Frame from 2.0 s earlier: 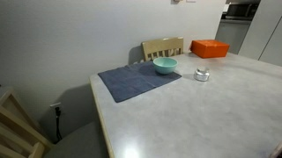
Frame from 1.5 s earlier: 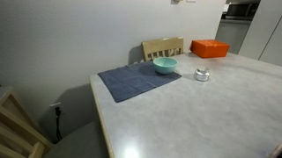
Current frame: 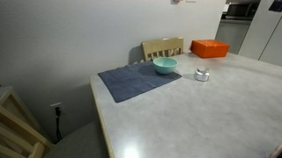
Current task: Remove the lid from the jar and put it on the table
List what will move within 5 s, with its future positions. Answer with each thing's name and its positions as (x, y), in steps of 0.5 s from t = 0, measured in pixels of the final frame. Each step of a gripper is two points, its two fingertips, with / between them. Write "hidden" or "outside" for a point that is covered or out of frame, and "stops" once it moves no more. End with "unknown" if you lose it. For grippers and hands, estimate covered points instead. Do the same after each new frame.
gripper: (276, 11)/(272, 10) (269, 19)/(266, 19) (267, 21)/(264, 22) (248, 33)/(243, 35) (242, 36)/(237, 38) (232, 43)/(225, 45) (223, 53)/(214, 56) (215, 59)/(206, 62) (208, 65)/(199, 69) (207, 68)/(197, 72) (206, 70)/(199, 73)

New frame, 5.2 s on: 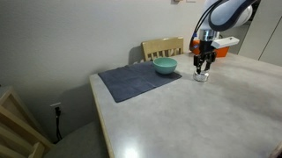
silver jar lid: (203, 71) (207, 62) (221, 47) (220, 58) (214, 65) (208, 66) (204, 67) (202, 68) stops
gripper: (207, 70)/(199, 72) (210, 61)/(202, 64) (224, 49)/(215, 49) (224, 60)/(215, 61) (218, 65)/(209, 66) (213, 66)/(204, 67) (209, 68)/(200, 69) (206, 68)/(198, 69) (207, 68)/(198, 69) (209, 67)/(197, 68) (212, 61)/(199, 62)

